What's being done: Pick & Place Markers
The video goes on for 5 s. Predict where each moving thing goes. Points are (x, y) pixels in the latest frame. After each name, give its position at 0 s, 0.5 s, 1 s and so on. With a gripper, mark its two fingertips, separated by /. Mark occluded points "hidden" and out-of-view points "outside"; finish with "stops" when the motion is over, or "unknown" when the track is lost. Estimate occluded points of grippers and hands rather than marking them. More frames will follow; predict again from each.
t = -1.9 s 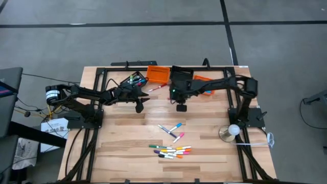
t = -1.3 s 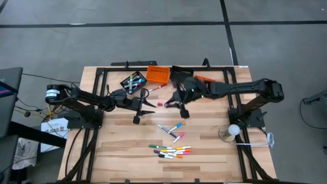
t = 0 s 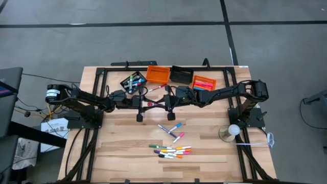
pink marker with dark pink cap: (156, 104) (155, 104) (154, 97) hidden hidden hidden (135, 85) stops
robot's left gripper: (157, 103)/(157, 106) (157, 102)/(157, 104) (155, 94)/(156, 96) (136, 78)/(137, 79) (133, 80)/(134, 81) (132, 80)/(134, 82) (130, 74)/(135, 78) (145, 83)/(149, 88) (152, 110)/(153, 116) (153, 119)/(153, 125) (152, 125)/(152, 132)
robot's right gripper: (155, 107)/(155, 105) (156, 108)/(155, 104) (163, 112)/(162, 103) (171, 101)/(172, 93) (171, 102)/(172, 94) (171, 102)/(172, 94) (171, 103)/(172, 95) (177, 111)/(178, 103) (178, 125)/(178, 117) (177, 127)/(176, 119) (179, 134)/(178, 125)

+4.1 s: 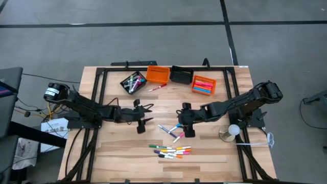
thin dark blue marker: (167, 131) (167, 131) (167, 131) (167, 131) (167, 131) (167, 131) (167, 129) (167, 122) (171, 100) (178, 75) (179, 72)
robot's left gripper: (152, 112)/(153, 118) (153, 119)/(153, 125) (152, 127)/(152, 133) (151, 128)/(151, 134) (151, 128)/(151, 134) (151, 128)/(151, 134) (151, 128)/(151, 134) (152, 125)/(152, 131) (145, 105)/(146, 112) (145, 100)/(146, 107) (146, 94)/(147, 100)
robot's right gripper: (178, 126)/(177, 118) (177, 129)/(176, 121) (179, 133)/(178, 125) (170, 131)/(170, 123) (163, 131)/(164, 124) (162, 131)/(163, 124) (162, 128)/(162, 128) (160, 123)/(160, 123) (167, 78)/(167, 78) (173, 69)/(173, 69) (178, 72)/(179, 71)

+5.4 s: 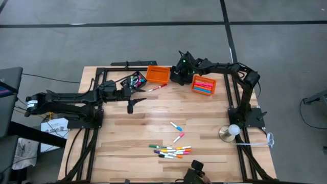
thin red marker: (157, 88) (157, 88) (157, 88) (157, 88) (157, 88) (157, 88) (157, 88) (158, 89) (161, 97) (164, 105) (166, 110)
robot's left gripper: (146, 92)/(146, 98) (147, 95)/(148, 101) (153, 90)/(155, 94) (150, 88)/(152, 93) (150, 89)/(153, 93) (153, 89)/(154, 94) (153, 87)/(155, 92) (154, 89)/(156, 93) (156, 98)/(156, 100) (160, 108)/(160, 109) (162, 114)/(162, 115)
robot's right gripper: (178, 75)/(179, 72) (172, 79)/(173, 76) (177, 89)/(178, 86) (182, 89)/(182, 85) (182, 90)/(182, 86) (183, 91)/(183, 87) (183, 91)/(183, 87) (183, 91)/(184, 88) (183, 92)/(184, 88) (181, 106)/(181, 103) (172, 112)/(172, 109)

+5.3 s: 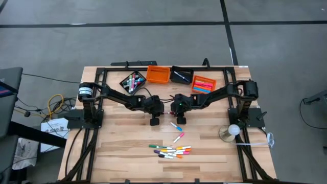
thin red marker: (168, 113) (168, 113) (168, 113) (174, 90) (181, 77) stops
robot's left gripper: (163, 113)/(163, 114) (163, 113)/(163, 115) (160, 109)/(160, 111) (150, 108)/(150, 110) (151, 107)/(151, 110) (151, 107)/(151, 110) (151, 112)/(151, 115) (154, 128)/(154, 131) (154, 135)/(153, 138) (152, 141)/(152, 144) (152, 144)/(151, 147)
robot's right gripper: (172, 114)/(172, 111) (172, 113)/(172, 113) (172, 113)/(172, 112) (178, 96)/(178, 95) (188, 76)/(189, 75) (186, 77)/(187, 75) (179, 90)/(180, 86) (180, 115)/(181, 111) (183, 125)/(184, 121) (185, 128)/(186, 125) (185, 128)/(186, 124)

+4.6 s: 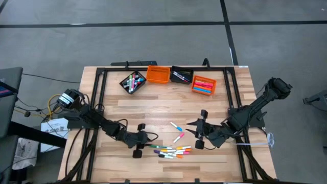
thin green marker: (160, 147) (160, 145) (160, 144) (160, 142) (160, 141) (160, 132) (164, 114) (169, 94) (175, 76) (177, 76) (179, 75)
robot's left gripper: (152, 142)/(152, 145) (151, 143)/(151, 146) (152, 144)/(152, 147) (153, 142)/(153, 145) (155, 140)/(155, 143) (156, 133)/(157, 134) (161, 113)/(161, 114) (165, 93)/(165, 94) (170, 75)/(170, 77) (175, 72)/(174, 74) (176, 70)/(176, 73)
robot's right gripper: (186, 128)/(186, 124) (185, 128)/(186, 124) (185, 128)/(186, 124) (185, 128)/(186, 124) (185, 128)/(186, 124) (184, 125)/(184, 121) (181, 110)/(182, 106) (183, 97)/(184, 94) (182, 90)/(184, 87) (185, 85)/(186, 82) (185, 85)/(186, 82)

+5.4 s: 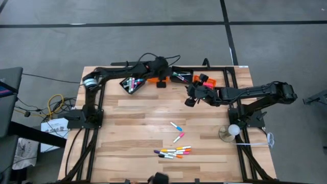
white marker with light blue cap: (176, 126) (176, 126) (176, 126) hidden hidden hidden hidden hidden hidden hidden (158, 69)
robot's left gripper: (165, 70)/(166, 74) (146, 94)/(147, 98) (142, 108)/(143, 111) (145, 114)/(145, 117) (145, 114)/(146, 118) (146, 115)/(146, 118) (146, 117)/(146, 120) (146, 115)/(147, 118) (147, 114)/(148, 118) (149, 116)/(149, 119) (149, 117)/(150, 120)
robot's right gripper: (186, 86)/(187, 83) (180, 98)/(181, 95) (173, 114)/(174, 111) (171, 125)/(172, 122) (173, 128)/(175, 123) (174, 127)/(175, 124) (167, 119)/(167, 119) (158, 85)/(158, 85) (155, 69)/(156, 68) stops

